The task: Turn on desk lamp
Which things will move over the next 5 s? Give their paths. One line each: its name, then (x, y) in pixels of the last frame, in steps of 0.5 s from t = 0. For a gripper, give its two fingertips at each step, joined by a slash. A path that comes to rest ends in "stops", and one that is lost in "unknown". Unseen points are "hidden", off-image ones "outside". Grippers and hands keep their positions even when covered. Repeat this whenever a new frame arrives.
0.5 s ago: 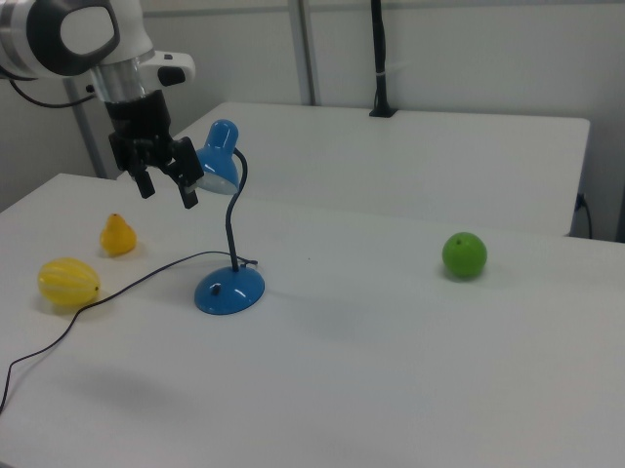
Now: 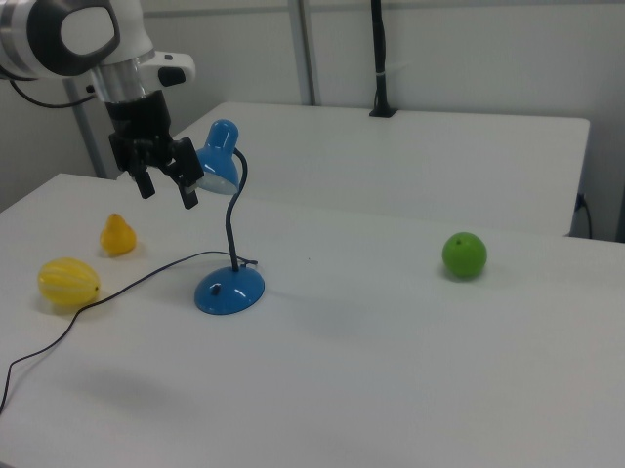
robot gripper: (147, 195)/(190, 206) (154, 201)/(185, 208) (161, 206)/(180, 210) (168, 212)/(174, 212) (172, 241)/(178, 242) (177, 272)/(182, 272) (184, 289)/(189, 290) (195, 287)/(200, 287) (206, 285)/(211, 285) (210, 287)/(215, 287) (213, 290)/(217, 290)

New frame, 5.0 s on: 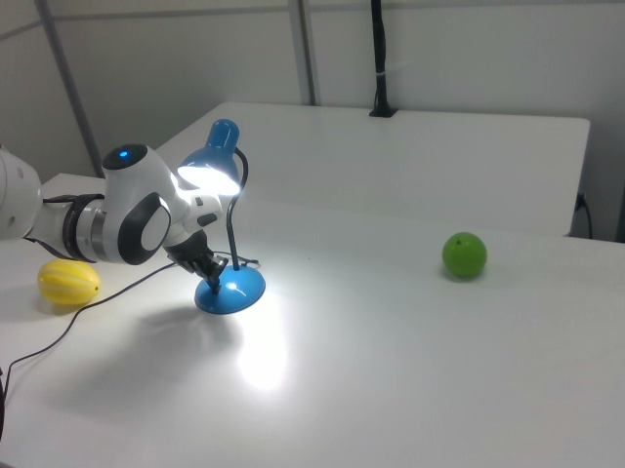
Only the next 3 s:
robot gripper: (213, 291)/(218, 291) (200, 285)/(205, 286) (188, 280)/(193, 281) (168, 254)/(173, 254) (153, 230)/(167, 232) (145, 215)/(175, 221) (139, 203)/(181, 213)

